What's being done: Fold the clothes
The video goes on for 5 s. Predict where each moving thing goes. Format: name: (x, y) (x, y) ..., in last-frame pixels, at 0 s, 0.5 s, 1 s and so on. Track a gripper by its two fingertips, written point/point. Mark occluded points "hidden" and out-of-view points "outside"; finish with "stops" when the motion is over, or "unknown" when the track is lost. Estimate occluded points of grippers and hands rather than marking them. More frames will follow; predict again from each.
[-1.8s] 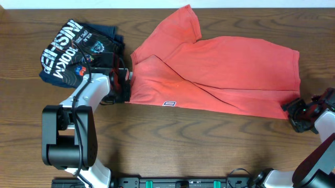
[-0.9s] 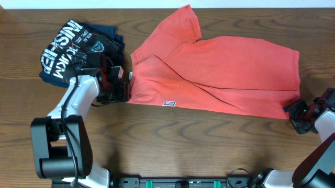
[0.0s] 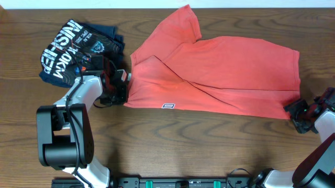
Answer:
coral red t-shirt: (212, 73) (209, 74) (208, 78) (207, 81) stops
robot's left gripper: (126, 100)/(126, 100) (122, 102)/(123, 102) (117, 101)/(117, 101) (113, 105)/(119, 104) stops
robot's right gripper: (286, 106)/(294, 120) (288, 108)/(295, 118) (296, 125)/(296, 125) (299, 114)/(303, 123) (284, 108)/(288, 115) (283, 108)/(283, 108) (292, 110)/(292, 110) (290, 106)/(290, 106) (293, 106)/(294, 113) (291, 104)/(292, 106) (295, 94)/(295, 94)

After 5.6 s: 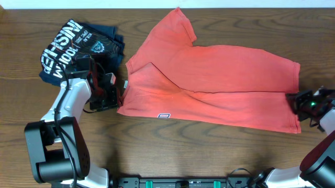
robot's left gripper: (114, 106)/(123, 104) (129, 87)/(140, 89) (128, 71)/(142, 73) (136, 71)/(143, 72) (139, 75)/(143, 76) (149, 65)/(151, 65) (138, 62)/(151, 65) (146, 65)/(159, 68) (157, 66)/(170, 70) (159, 71)/(165, 73) (164, 70)/(164, 70)
robot's right gripper: (284, 96)/(285, 98) (264, 107)/(265, 108) (265, 108)/(265, 110) (264, 110)/(265, 111) (263, 111)/(264, 112) (263, 111)/(264, 112) stops

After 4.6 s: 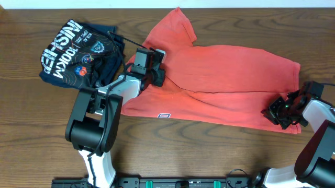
robot's left gripper: (159, 71)/(164, 72) (164, 67)/(165, 68) (172, 75)/(177, 77) (157, 66)/(175, 71) (155, 73)/(170, 69) (156, 64)/(170, 61) (157, 69)/(165, 68) (163, 68)/(163, 68) (176, 70)/(182, 70) (156, 62)/(173, 62) (154, 64)/(166, 64)
robot's right gripper: (262, 112)/(264, 114) (262, 112)/(263, 115) (262, 111)/(264, 114) (256, 102)/(260, 107) (254, 103)/(260, 108) (254, 104)/(259, 110) stops

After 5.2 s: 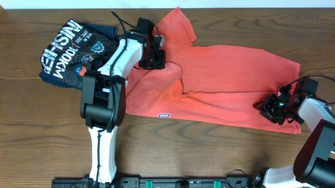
robot's left gripper: (162, 66)/(163, 66) (151, 56)/(151, 56) (148, 56)/(161, 57) (163, 66)/(163, 66) (150, 54)/(150, 54) (144, 73)/(145, 73) (140, 64)/(141, 64) (145, 59)/(157, 62) (161, 76)/(163, 76) (160, 59)/(162, 60) (146, 64)/(159, 68)

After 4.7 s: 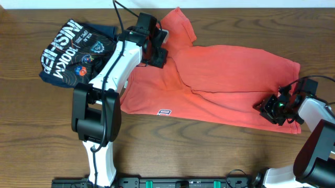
robot's left gripper: (155, 58)/(166, 62) (143, 65)/(154, 68) (148, 86)/(150, 87) (142, 59)/(157, 62) (145, 71)/(148, 71) (146, 54)/(147, 54) (138, 57)/(153, 60) (162, 64)/(175, 69) (174, 68)/(175, 69) (154, 81)/(165, 84) (129, 105)/(131, 105)

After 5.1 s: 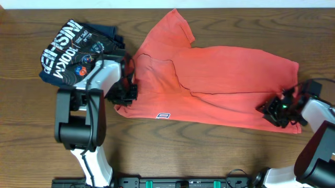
coral red t-shirt: (208, 83) (205, 84) (205, 84) (205, 84) (205, 84) (205, 84) (205, 84) (205, 84) (206, 86) (208, 93) (209, 102)
robot's left gripper: (127, 105)/(129, 105) (123, 105)/(126, 105) (123, 105)/(126, 105) (123, 105)/(126, 105) (123, 105)/(126, 105) (123, 105)/(127, 105) (123, 106)/(129, 105) (122, 97)/(128, 96) (126, 109)/(130, 108) (131, 134)/(135, 133) (129, 145)/(134, 143)
robot's right gripper: (258, 109)/(264, 116) (279, 101)/(284, 110) (286, 94)/(293, 102) (285, 95)/(290, 100) (290, 99)/(290, 99) (298, 93)/(301, 99) (289, 96)/(292, 102) (281, 118)/(281, 118) (283, 124)/(283, 124) (298, 137)/(298, 137) (300, 135)/(301, 137)

